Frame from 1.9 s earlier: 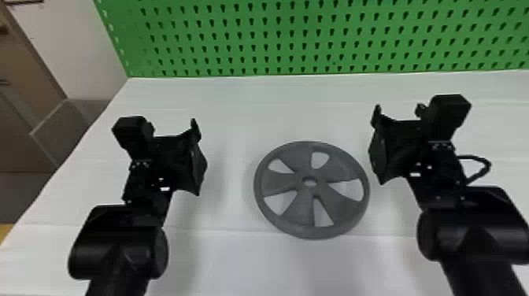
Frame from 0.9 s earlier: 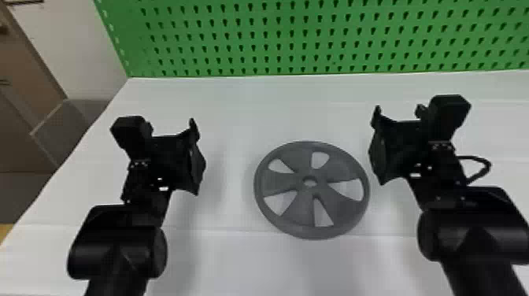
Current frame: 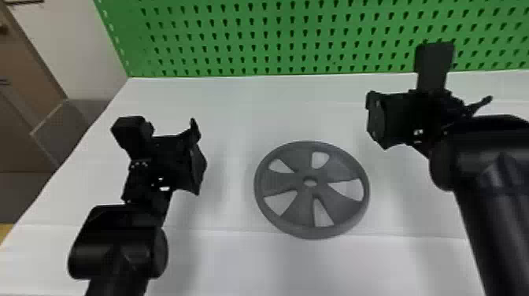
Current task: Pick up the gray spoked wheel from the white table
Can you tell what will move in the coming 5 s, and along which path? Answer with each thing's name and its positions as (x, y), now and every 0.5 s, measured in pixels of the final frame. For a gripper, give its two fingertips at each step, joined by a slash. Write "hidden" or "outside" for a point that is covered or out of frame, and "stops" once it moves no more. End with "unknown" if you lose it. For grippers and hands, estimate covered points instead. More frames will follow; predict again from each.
robot's left gripper: (159, 126)/(198, 123) (162, 124)/(201, 122) (165, 123)/(204, 122) (171, 123)/(210, 122) (176, 122)/(215, 122) (177, 121)/(216, 121) stops
robot's right gripper: (372, 97)/(409, 94) (374, 99)/(410, 95) (377, 117)/(412, 117) (385, 142)/(420, 141) (383, 155)/(417, 154) (383, 161)/(416, 163) (381, 164)/(414, 165) (363, 165)/(396, 163) (351, 166)/(383, 164) stops

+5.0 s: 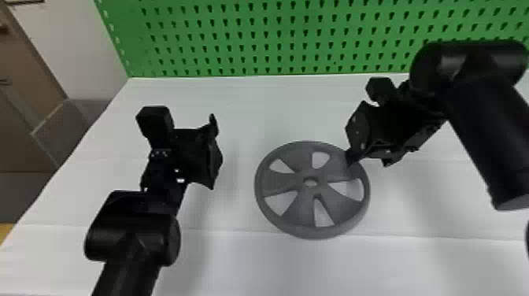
robot's right gripper: (350, 168)/(381, 166) (348, 174)/(379, 173) (348, 185)/(380, 182) (346, 195)/(378, 191) (350, 198)/(382, 196) (352, 197)/(385, 198) (358, 192)/(391, 193) (353, 189)/(385, 189) (348, 189)/(381, 188) (344, 188)/(377, 187) (345, 191)/(375, 190)

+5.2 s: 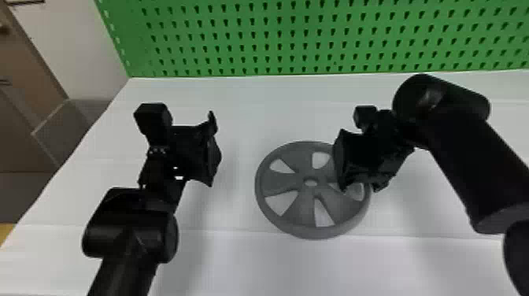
gray spoked wheel: (312, 189) (311, 189) (308, 192) (306, 196) (308, 190) (307, 164) (319, 134) (331, 104) (341, 81) (343, 86) (345, 91)
robot's left gripper: (178, 116)/(216, 116) (178, 116)/(217, 116) (178, 115)/(217, 115) (178, 115)/(217, 115) (178, 116)/(216, 116) (176, 117)/(215, 118) (170, 118)/(209, 118) (166, 118)/(206, 118) (163, 117)/(202, 116) stops
robot's right gripper: (346, 192)/(373, 191) (352, 190)/(369, 189) (353, 192)/(366, 191) (360, 191)/(364, 190) (361, 190)/(366, 190) (355, 155)/(359, 155) (359, 111)/(363, 111) (387, 78)/(392, 79) (400, 88)/(405, 88) (408, 96)/(413, 97) (409, 98)/(414, 98)

